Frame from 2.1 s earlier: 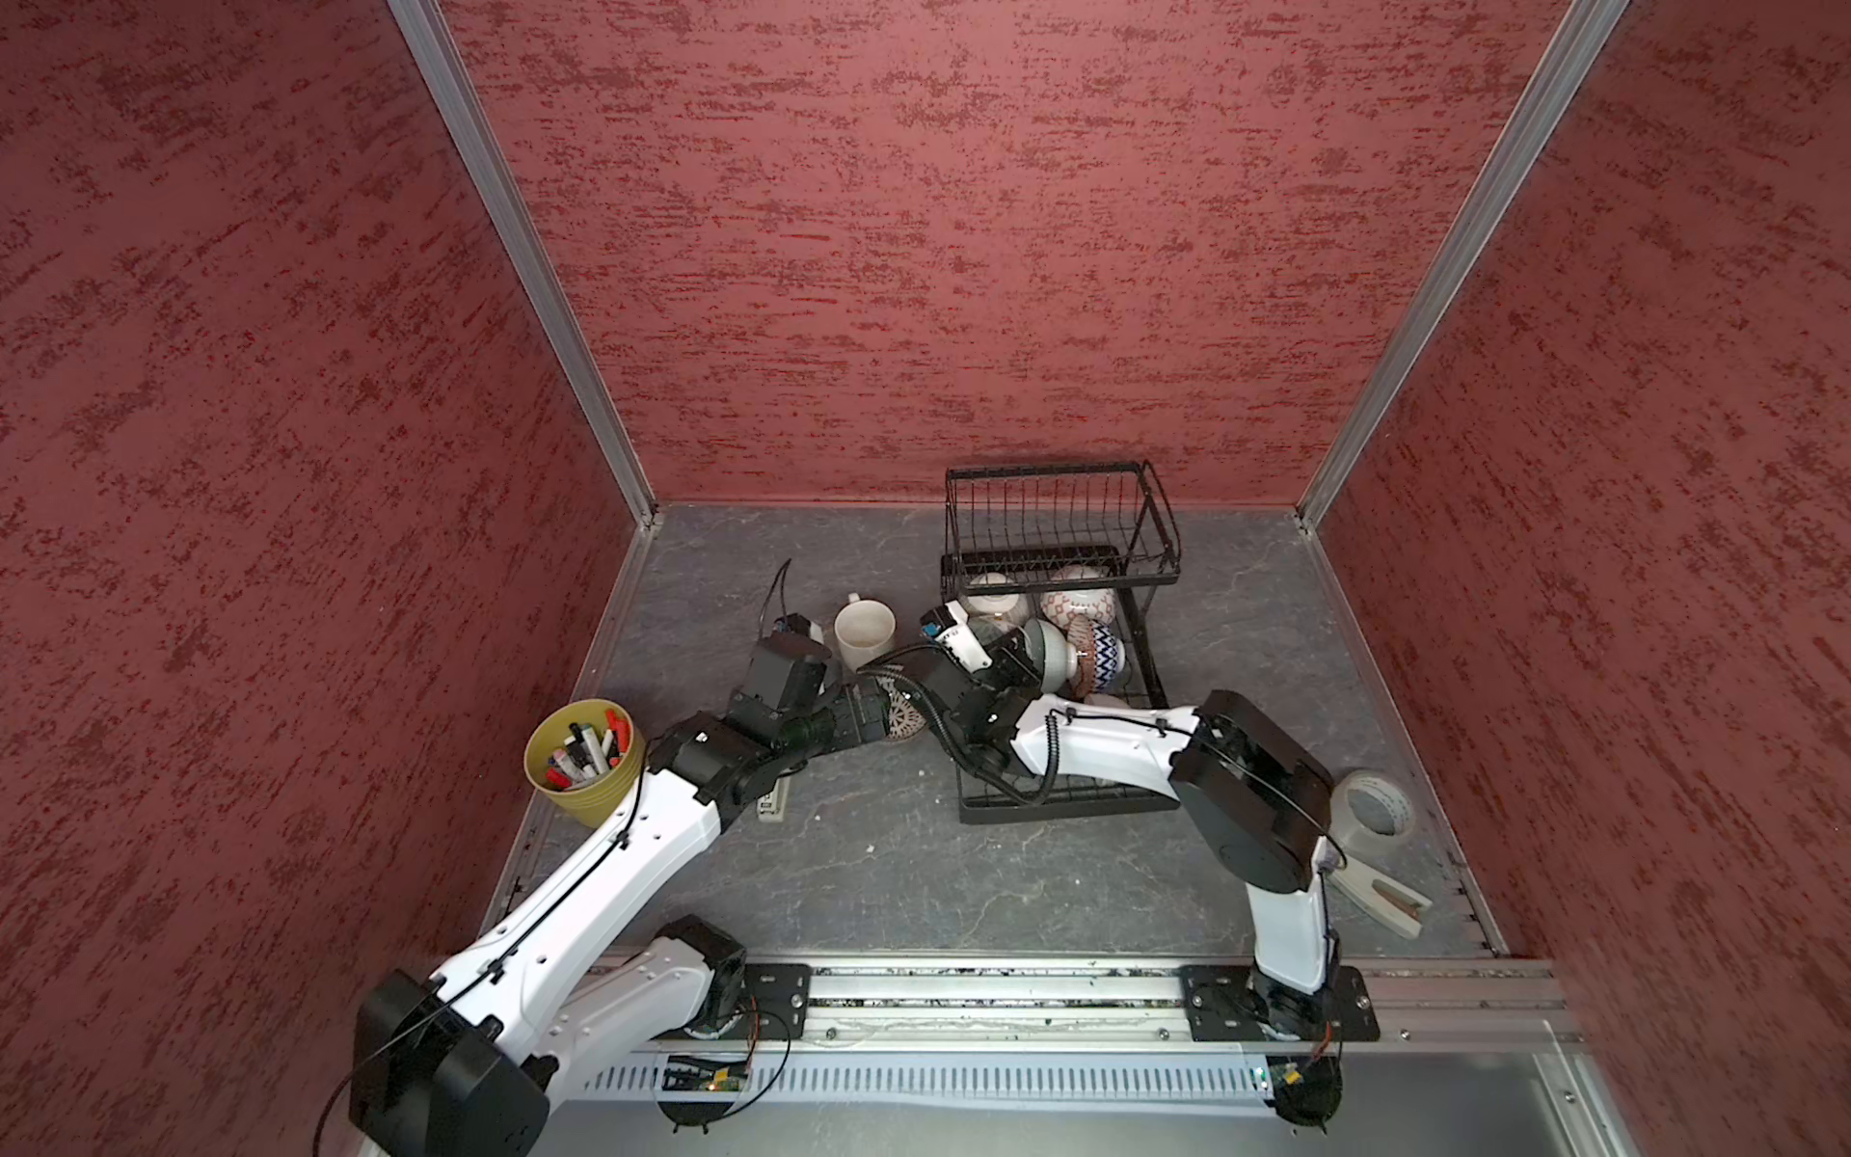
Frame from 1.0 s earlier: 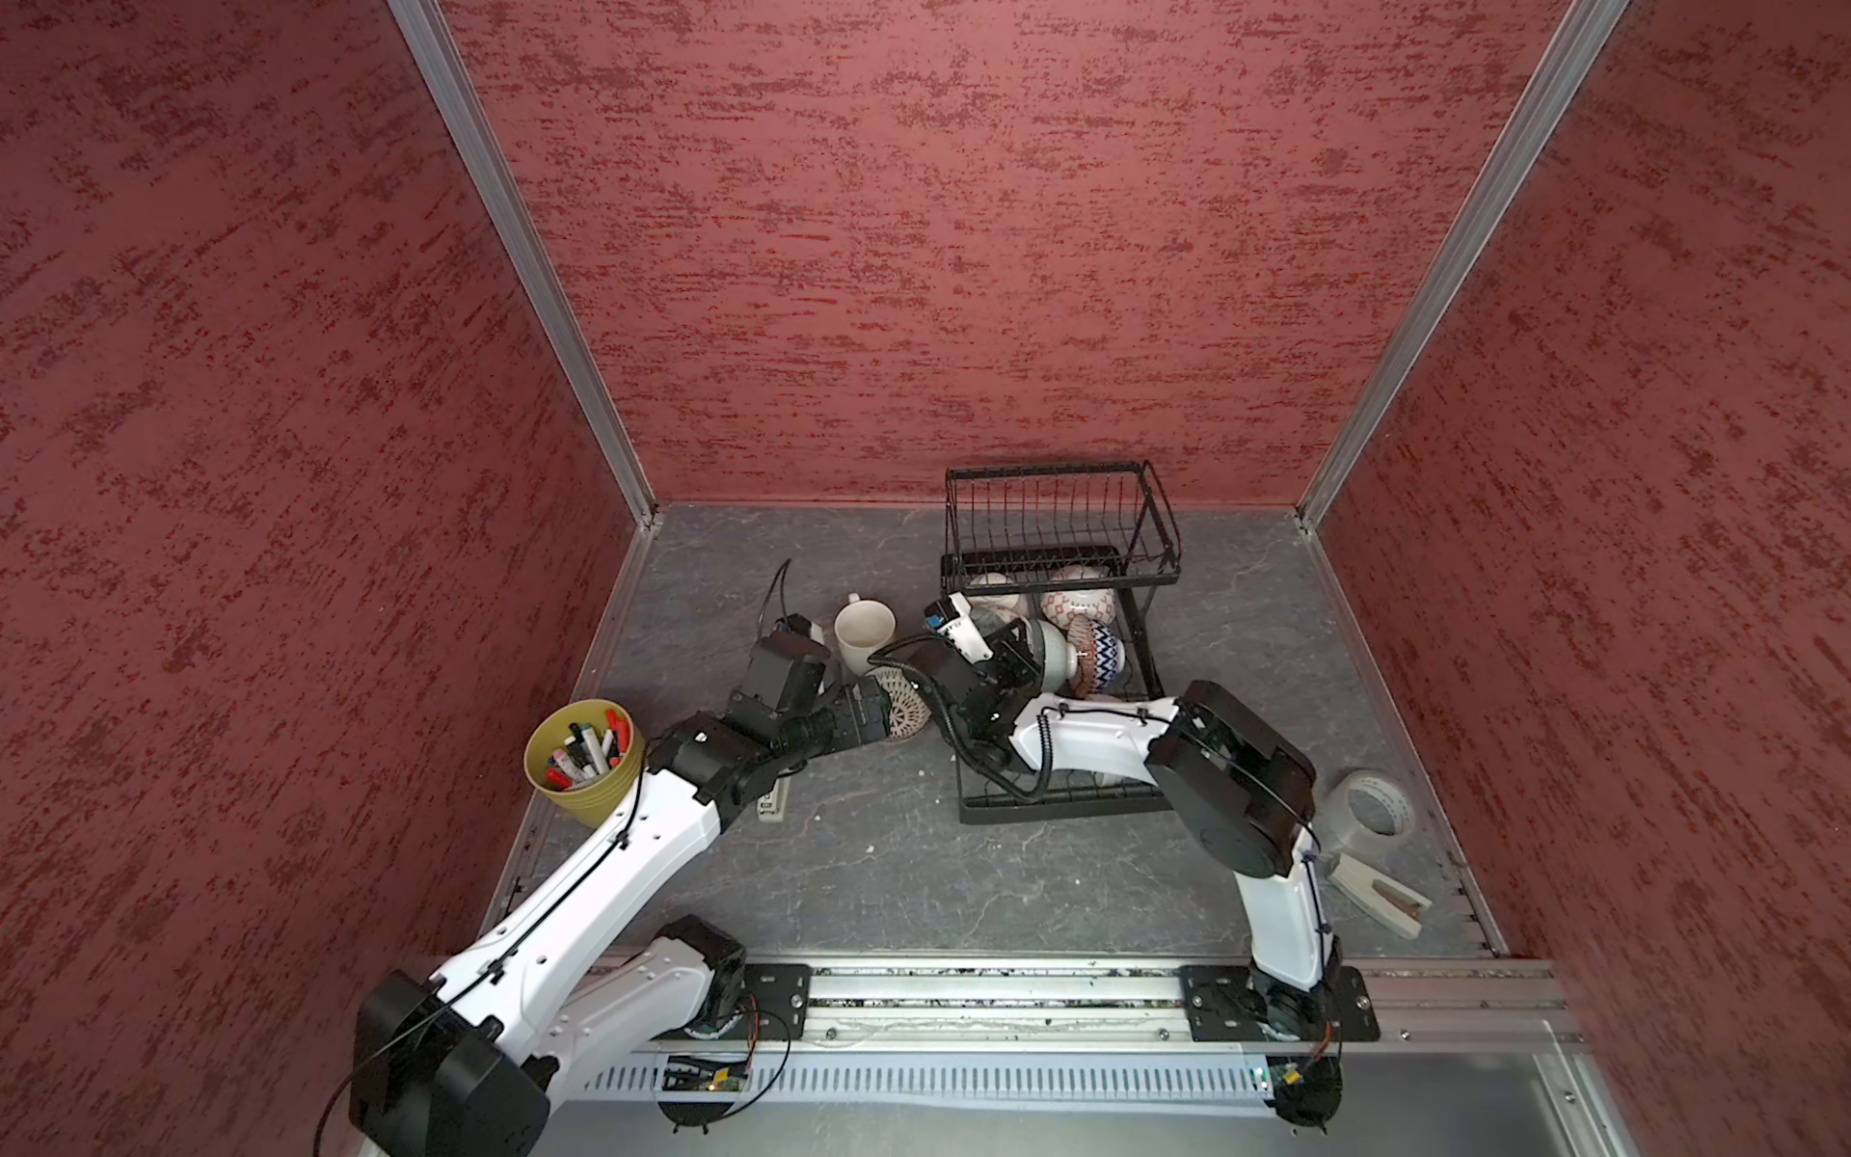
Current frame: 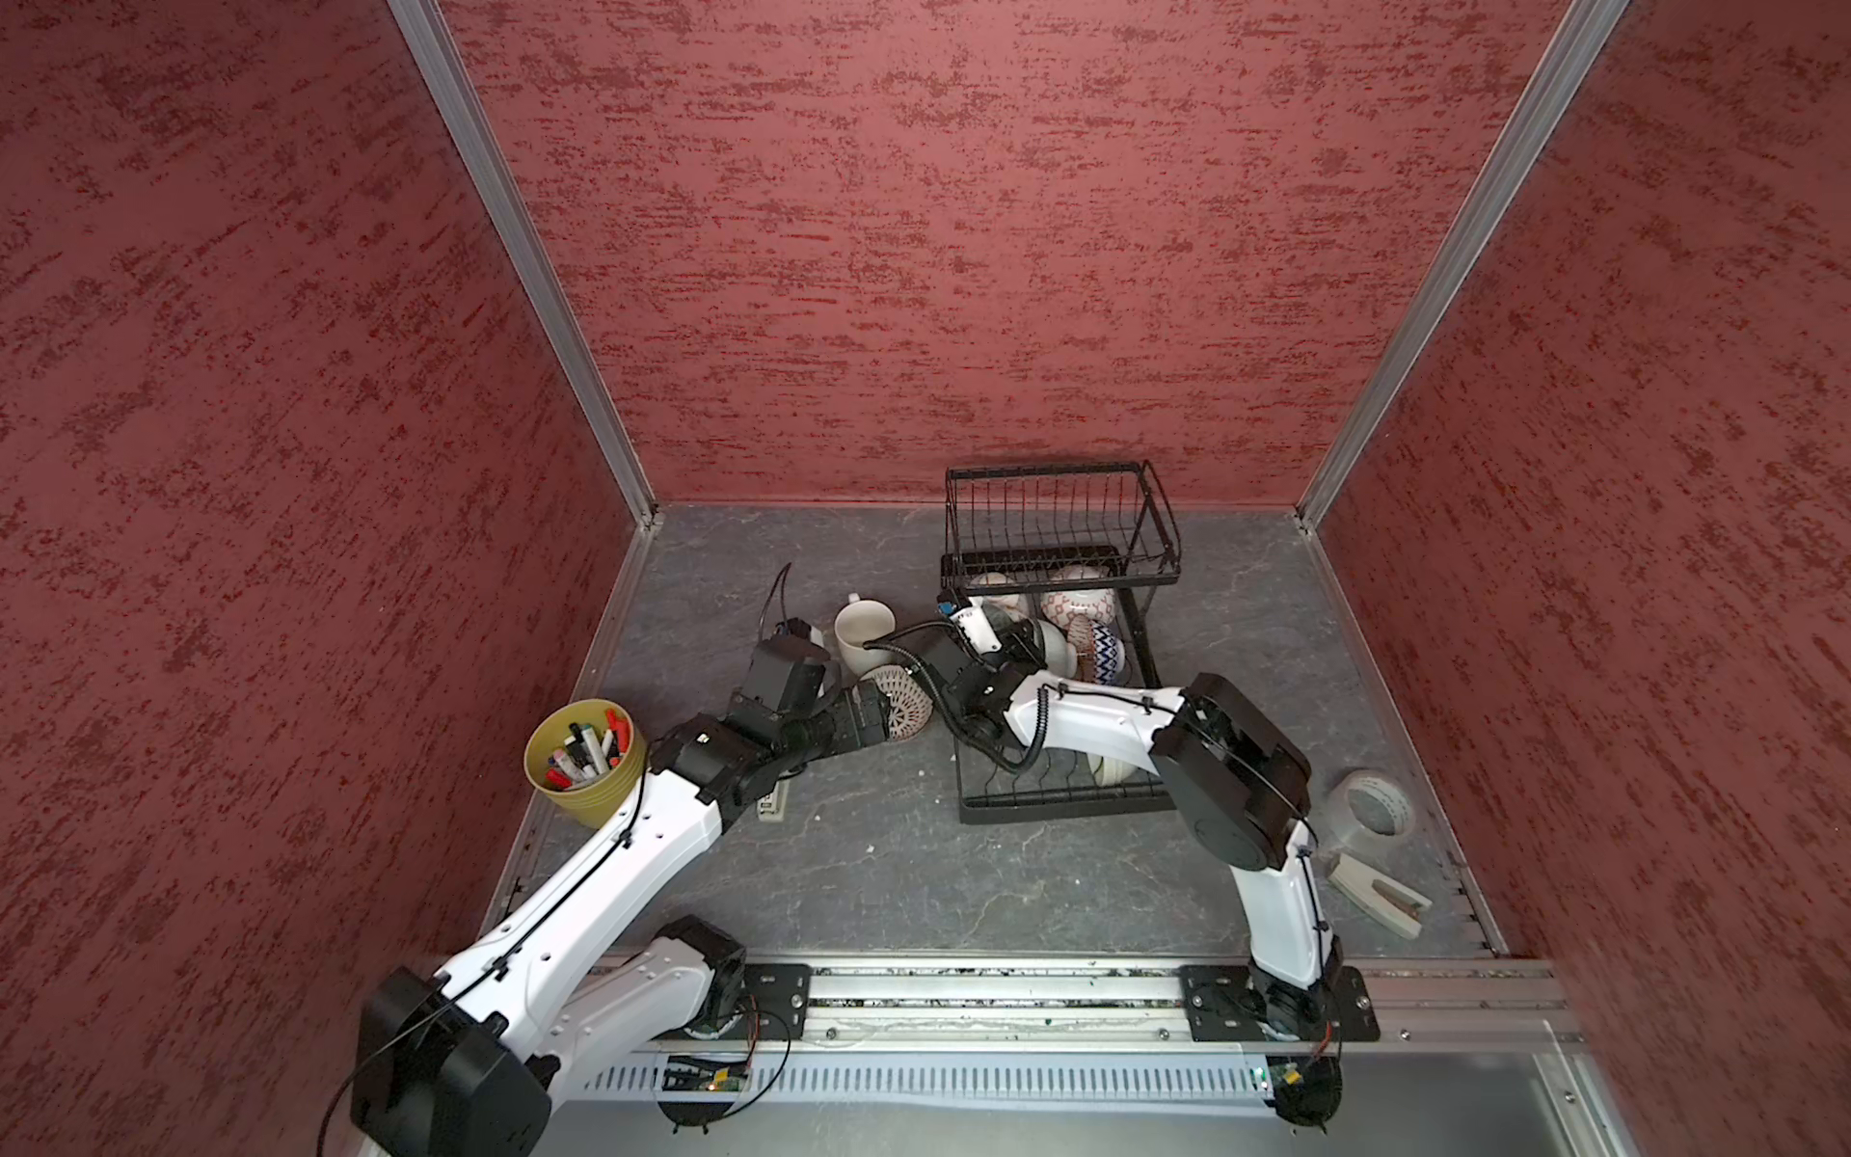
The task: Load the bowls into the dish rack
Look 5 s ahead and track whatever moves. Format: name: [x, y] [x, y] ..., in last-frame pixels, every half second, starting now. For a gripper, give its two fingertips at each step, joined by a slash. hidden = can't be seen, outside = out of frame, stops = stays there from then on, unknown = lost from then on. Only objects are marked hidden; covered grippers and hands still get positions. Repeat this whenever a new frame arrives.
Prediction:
right gripper: [1009, 628]/[1030, 633] [1001, 633]/[1021, 639] [991, 636]/[1013, 642] [988, 638]/[1014, 641] [984, 641]/[1017, 640] [995, 641]/[1031, 637] [1009, 639]/[1047, 633] [1032, 665]/[1072, 658] [1041, 700]/[1078, 688] [1035, 714]/[1073, 699] [1024, 721]/[1062, 707]

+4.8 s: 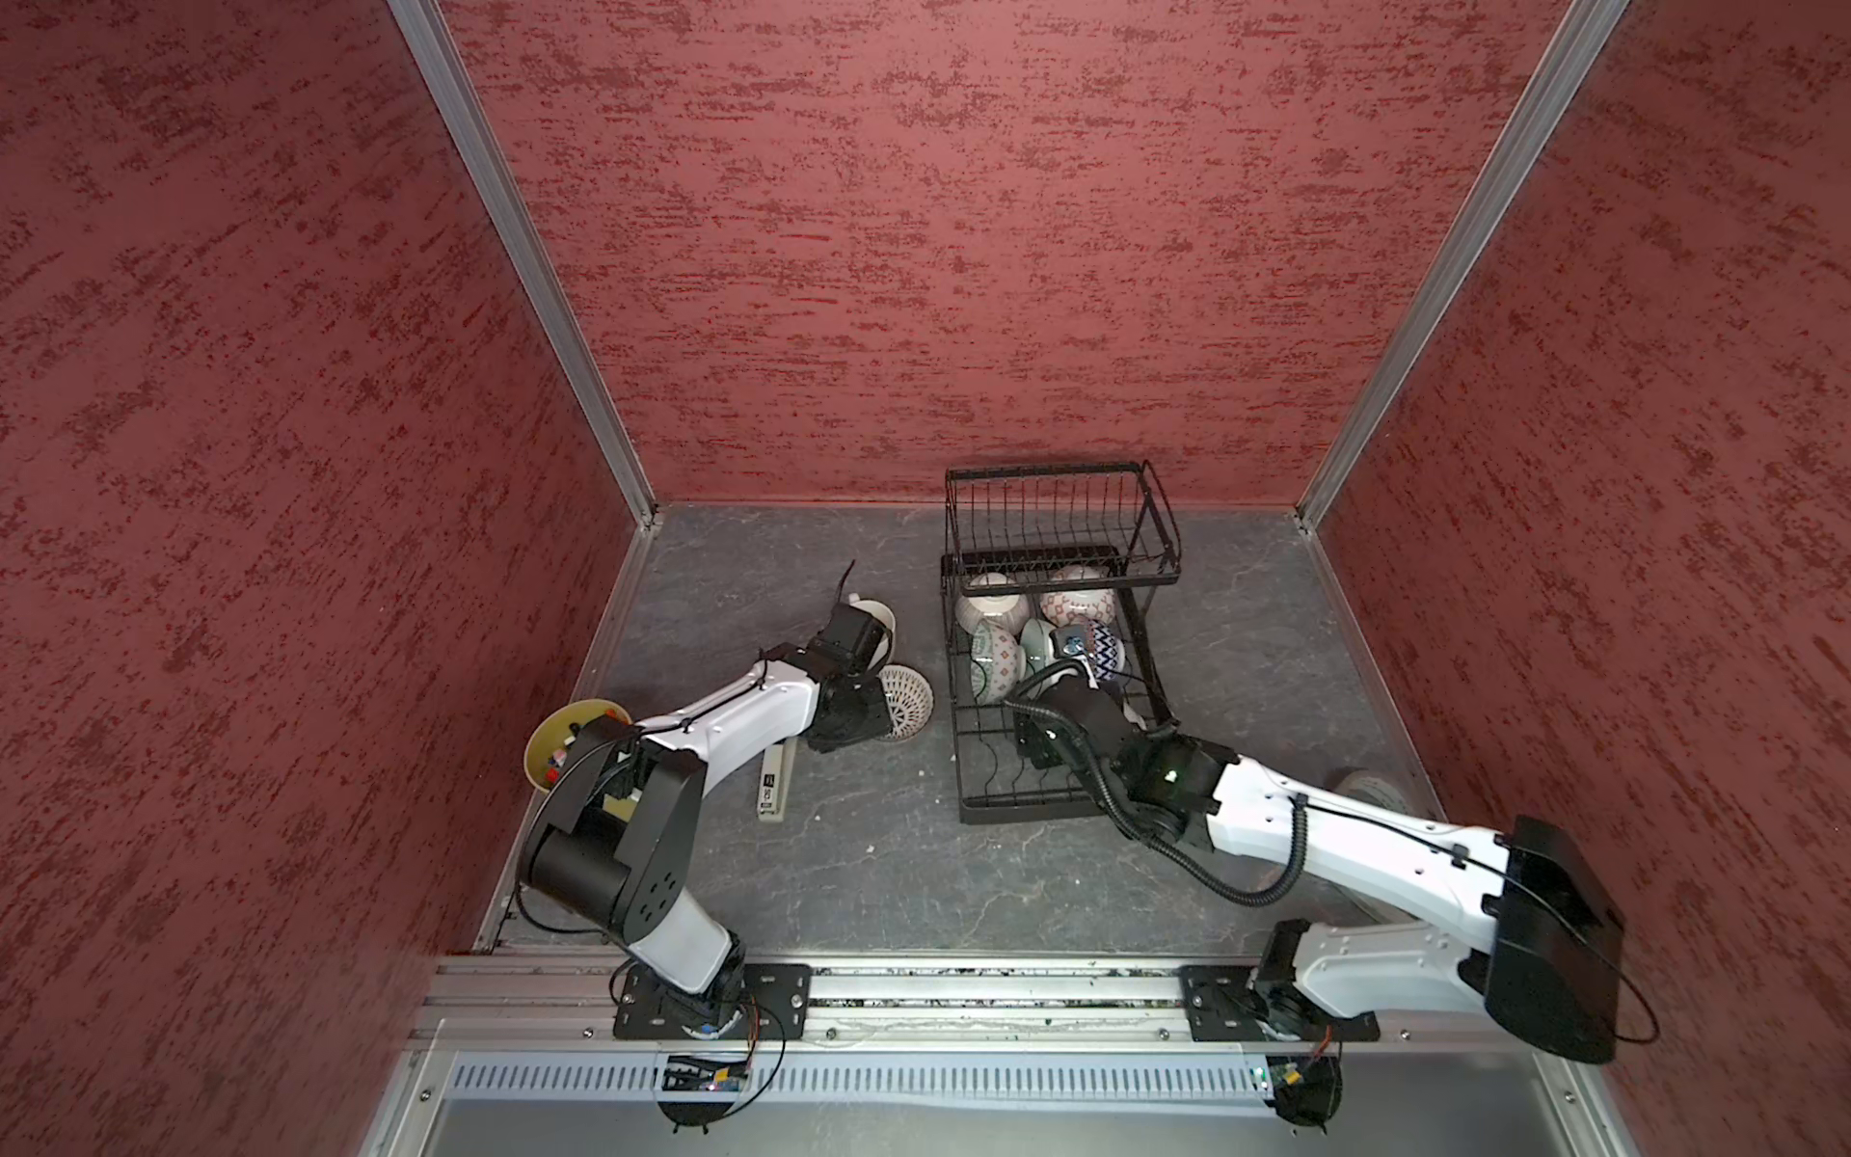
white bowl with brown lattice pattern: [897, 700] [902, 709] [894, 723] [906, 726] [920, 724] [930, 726] [940, 722] [955, 719] [978, 717] hidden hidden
left gripper: [876, 691]/[888, 717] [871, 706]/[885, 714] [862, 720]/[876, 726] [869, 725]/[884, 731] [882, 726]/[897, 732] [892, 728]/[907, 734] [904, 725]/[919, 731] [917, 712]/[930, 729] [931, 686]/[943, 729] [903, 678]/[918, 719] [873, 656]/[890, 700]
right gripper: [1027, 720]/[1064, 706] [1021, 723]/[1059, 709] [1012, 723]/[1047, 706] [993, 723]/[1011, 689] [966, 730]/[974, 692] [960, 734]/[963, 698] [960, 731]/[965, 707] [970, 727]/[976, 710] [995, 723]/[1001, 706] [1018, 715]/[1035, 703] [1018, 718]/[1035, 709]

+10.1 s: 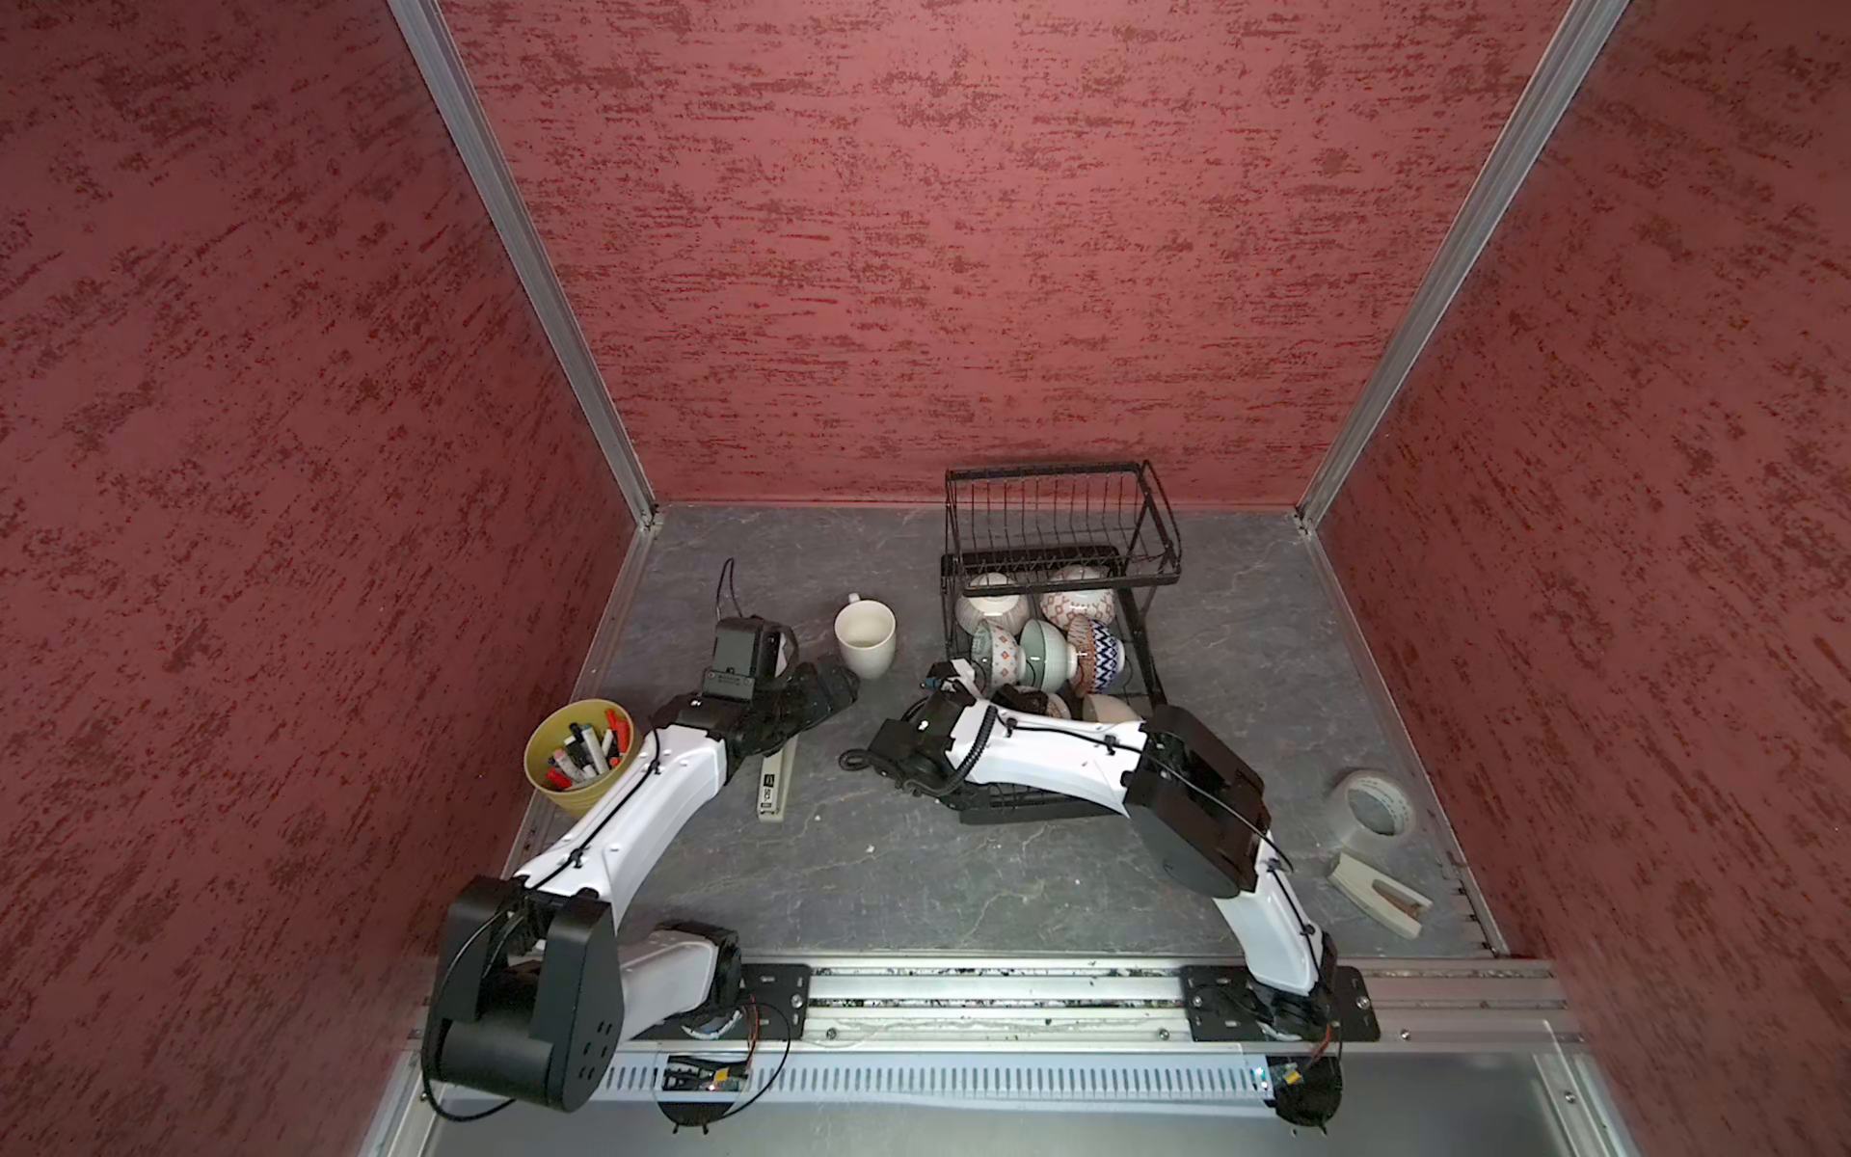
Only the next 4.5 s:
left gripper: [836, 657]/[856, 694] [836, 657]/[856, 694] [833, 657]/[854, 694] [827, 646]/[847, 686] [814, 635]/[836, 675] [786, 643]/[813, 684] [768, 661]/[798, 704] [759, 653]/[786, 703] [739, 637]/[778, 660] [723, 625]/[772, 625]
right gripper: [1018, 717]/[1038, 706] [1006, 732]/[1027, 714] [999, 737]/[1019, 712] [1005, 717]/[1032, 699] [1038, 680]/[1073, 666] [1159, 646]/[1187, 628] [1182, 668]/[1205, 642] [1186, 673]/[1208, 637] [1194, 659]/[1236, 640] [1200, 648]/[1258, 642]

